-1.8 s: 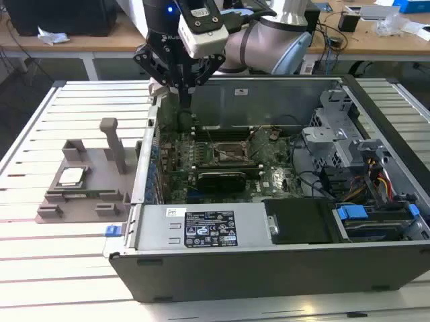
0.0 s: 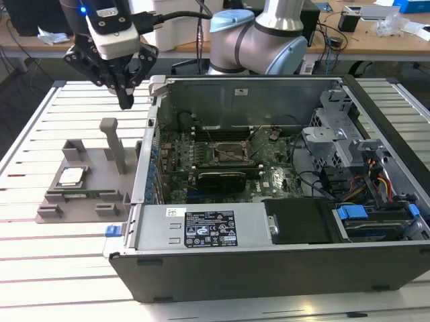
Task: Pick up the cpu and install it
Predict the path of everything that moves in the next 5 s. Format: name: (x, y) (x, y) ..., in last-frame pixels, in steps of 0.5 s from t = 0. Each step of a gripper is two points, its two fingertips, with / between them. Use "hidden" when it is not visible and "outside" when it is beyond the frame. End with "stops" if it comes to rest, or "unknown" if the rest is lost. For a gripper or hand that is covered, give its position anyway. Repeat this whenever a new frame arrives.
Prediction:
black two-finger gripper: (124, 108)/(128, 108) (114, 108)/(118, 108) (104, 108)/(109, 108) (94, 109)/(99, 109) (85, 109)/(89, 109) (77, 109)/(81, 109) (64, 109)/(68, 109) (53, 110)/(58, 109) (44, 110)/(49, 109) (37, 110)/(41, 109) (28, 110)/(33, 110)

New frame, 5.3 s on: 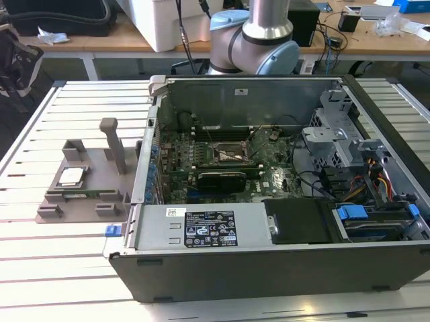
black two-finger gripper: (23, 111)/(28, 110) (15, 111)/(20, 110) (9, 111)/(13, 111) (5, 111)/(8, 111) (2, 111)/(2, 111) (0, 111)/(0, 111) (0, 111)/(1, 111) (0, 110)/(5, 110) (0, 109)/(10, 108) (0, 109)/(15, 107) (0, 111)/(16, 109)

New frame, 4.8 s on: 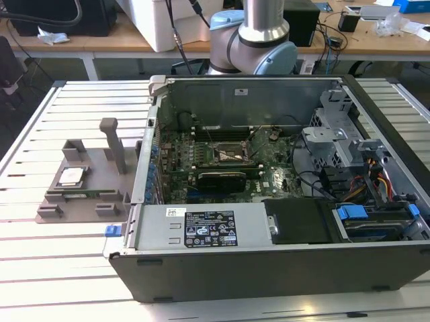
black two-finger gripper: (0, 109)/(15, 108) (0, 113)/(18, 111) (0, 116)/(20, 115) (0, 120)/(24, 119) (0, 123)/(27, 122) (0, 126)/(30, 125) (0, 129)/(33, 128) (0, 132)/(36, 130) (1, 135)/(39, 133) (2, 139)/(41, 137) (5, 141)/(44, 140)

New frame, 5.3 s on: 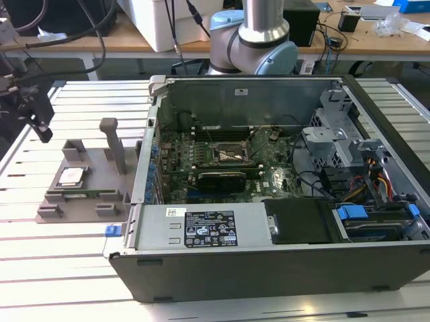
black two-finger gripper: (7, 143)/(45, 142) (10, 145)/(48, 144) (13, 147)/(50, 147) (15, 149)/(52, 149) (18, 151)/(54, 151) (21, 154)/(56, 154) (24, 156)/(58, 156) (27, 158)/(62, 158) (31, 161)/(65, 160) (34, 162)/(68, 161) (35, 163)/(69, 161)

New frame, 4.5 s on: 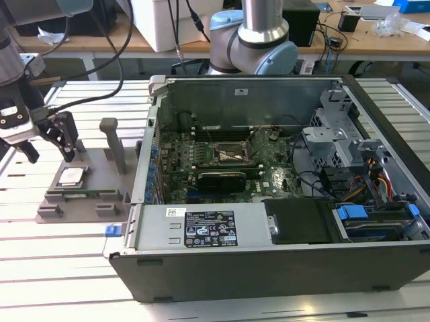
black two-finger gripper: (34, 162)/(68, 161) (35, 163)/(69, 161) (36, 165)/(70, 161) (37, 166)/(72, 162) (38, 168)/(73, 164) (39, 169)/(74, 165) (40, 171)/(75, 167) (42, 173)/(76, 169) (45, 174)/(79, 171) (49, 176)/(82, 173) (51, 178)/(83, 174)

